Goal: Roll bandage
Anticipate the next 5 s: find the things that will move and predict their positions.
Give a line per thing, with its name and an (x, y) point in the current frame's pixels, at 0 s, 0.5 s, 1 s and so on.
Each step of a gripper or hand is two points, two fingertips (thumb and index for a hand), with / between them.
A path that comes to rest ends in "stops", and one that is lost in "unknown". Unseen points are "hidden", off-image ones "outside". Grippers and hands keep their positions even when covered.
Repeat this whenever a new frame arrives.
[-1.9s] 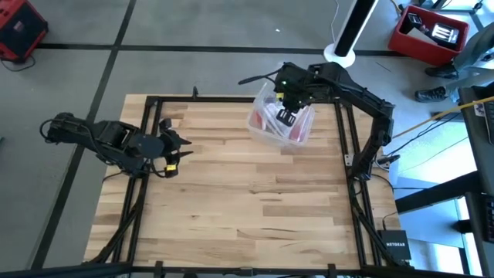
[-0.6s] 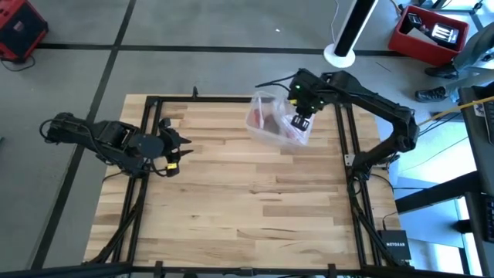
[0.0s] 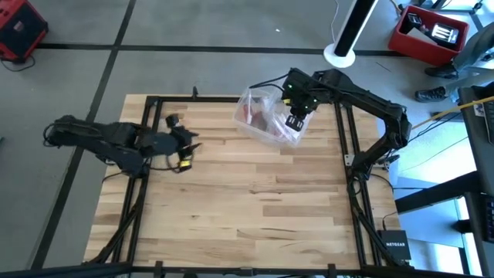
clear plastic box with black handle: (272, 117) (266, 115) (264, 111) (263, 109) (258, 112) (254, 114) stops
human hand: outside outside outside outside outside outside (264, 276)/(267, 269) (272, 275)/(275, 263) (290, 271)/(289, 252) (293, 263)/(290, 243) (305, 268)/(302, 251)
robot's left gripper: (198, 136)/(200, 143) (216, 111)/(216, 115) (234, 117)/(234, 120) (235, 122)/(235, 125) (218, 123)/(218, 126) (210, 117)/(210, 120) (210, 117)/(210, 120) (212, 117)/(212, 120) (214, 120)/(214, 124) (214, 121)/(215, 125) (222, 112)/(223, 115)
robot's right gripper: (293, 114)/(294, 113) (289, 111)/(290, 109) (280, 108)/(281, 106) (269, 103)/(269, 102) (259, 104)/(259, 102) (246, 112)/(246, 111) (244, 114)/(245, 106) (258, 109)/(258, 98) (265, 96)/(267, 89) (266, 89)/(267, 83) (269, 90)/(270, 84)

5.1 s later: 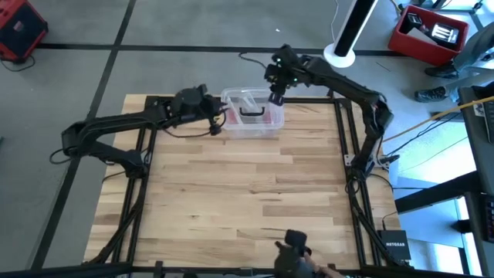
robot's left gripper: (226, 106)/(227, 109) (223, 92)/(225, 94) (226, 97)/(228, 100) (231, 120)/(231, 122) (207, 147)/(207, 148) (202, 154)/(202, 154) (194, 159)/(194, 159) stops
robot's right gripper: (270, 88)/(272, 82) (269, 95)/(272, 91) (269, 96)/(272, 91) (272, 108)/(273, 103) (297, 138)/(297, 137) (300, 151)/(300, 150) (301, 158)/(301, 158) (305, 159)/(305, 159) stops

